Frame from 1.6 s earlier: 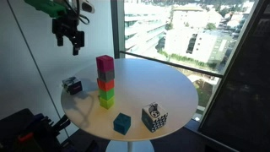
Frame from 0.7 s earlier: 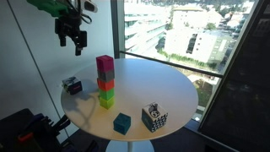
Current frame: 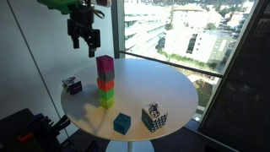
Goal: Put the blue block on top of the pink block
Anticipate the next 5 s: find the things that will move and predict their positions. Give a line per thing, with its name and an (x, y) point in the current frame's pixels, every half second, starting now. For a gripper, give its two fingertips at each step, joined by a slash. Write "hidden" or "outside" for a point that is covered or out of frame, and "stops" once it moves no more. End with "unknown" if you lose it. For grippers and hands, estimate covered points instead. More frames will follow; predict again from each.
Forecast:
gripper: (90, 57)/(77, 49) (106, 62)/(92, 53) (123, 69)/(108, 60) (129, 77)/(113, 68) (129, 79)/(114, 70) (127, 85)/(112, 75) (127, 98)/(113, 87) (128, 108)/(112, 97) (132, 110)/(113, 101) (132, 110)/(113, 101) (131, 114)/(112, 106)

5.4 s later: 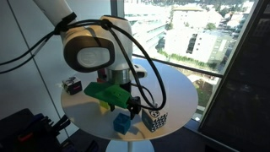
blue block: (122, 124) (122, 124) (122, 124) (122, 121) (122, 112) (123, 101) (124, 91) (125, 84) (126, 84) (127, 81) (129, 72)
gripper: (131, 118)/(113, 111) (131, 124)/(113, 116) (127, 127)/(116, 121) (127, 123)/(117, 119) (128, 114)/(117, 110) (128, 103)/(117, 99) (128, 92)/(117, 88) (130, 86)/(118, 82) (130, 86)/(118, 82) (130, 85)/(119, 82) (136, 73)/(124, 70)

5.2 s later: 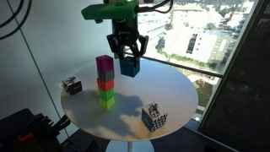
blue block: (130, 67) (125, 55) (117, 51) (110, 50) (104, 50) (103, 51) (103, 52) (103, 52) (104, 52) stops
gripper: (135, 67)/(123, 65) (131, 54)/(118, 53) (122, 50)/(109, 49) (115, 50)/(102, 49) (109, 49)/(97, 48) (107, 49)/(96, 48) (106, 52)/(96, 50) (106, 52)/(97, 50) (107, 50)/(98, 49) stops

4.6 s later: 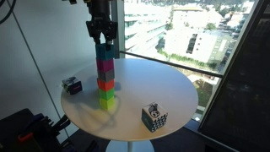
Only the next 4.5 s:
gripper: (108, 51)/(99, 49) (107, 51)/(99, 49) (109, 50)/(98, 47) (111, 46)/(96, 44) (112, 43)/(97, 40) (111, 41)/(97, 37) (112, 35)/(97, 33) (111, 31)/(93, 29) (103, 28)/(84, 25) (95, 16)/(76, 14)

